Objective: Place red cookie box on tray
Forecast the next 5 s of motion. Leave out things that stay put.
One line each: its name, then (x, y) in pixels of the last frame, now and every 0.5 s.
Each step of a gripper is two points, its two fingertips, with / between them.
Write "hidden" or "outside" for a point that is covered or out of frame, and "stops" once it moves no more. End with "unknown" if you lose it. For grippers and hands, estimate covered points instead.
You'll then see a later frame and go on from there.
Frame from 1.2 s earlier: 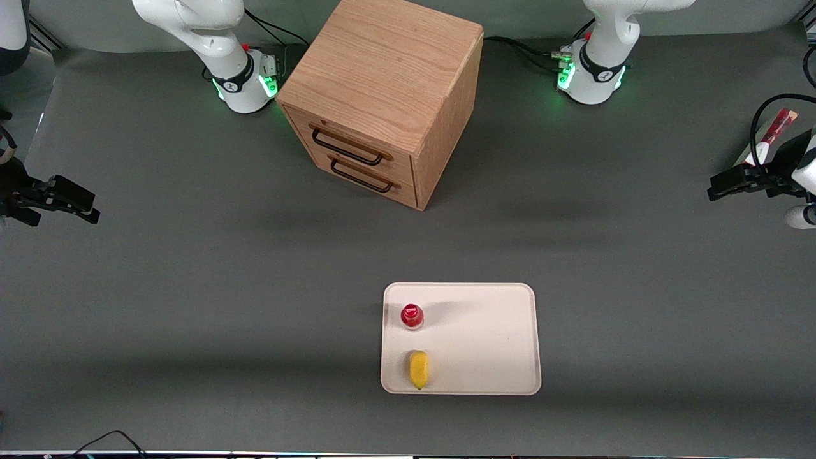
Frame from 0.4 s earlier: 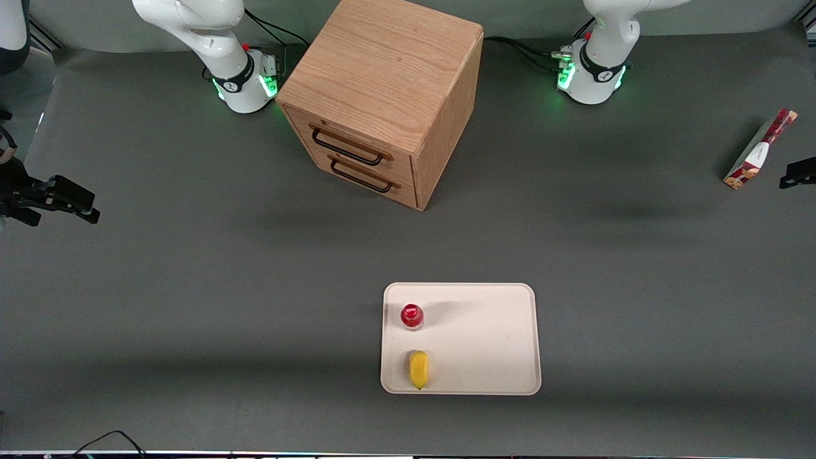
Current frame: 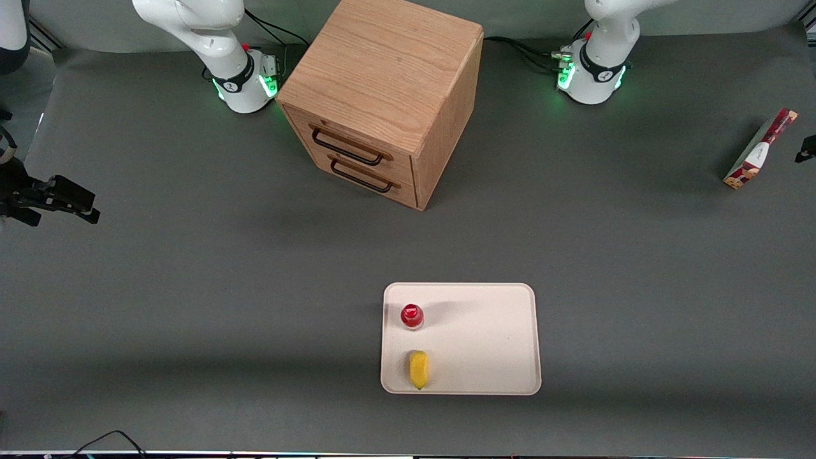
red cookie box: (760, 149) (760, 149) (760, 149) (760, 149) (760, 149) (771, 177) (734, 227) (647, 278) (569, 317) (536, 326) (520, 323)
gripper: (798, 159)/outside (782, 131)/outside (761, 128)/(797, 144) (753, 134)/(779, 147) (763, 143)/(765, 144) (774, 166)/(775, 167) (745, 221)/(748, 221) (647, 273)/(649, 273) (558, 316)/(560, 316) (522, 322)/(523, 322) (515, 320)/(522, 319)

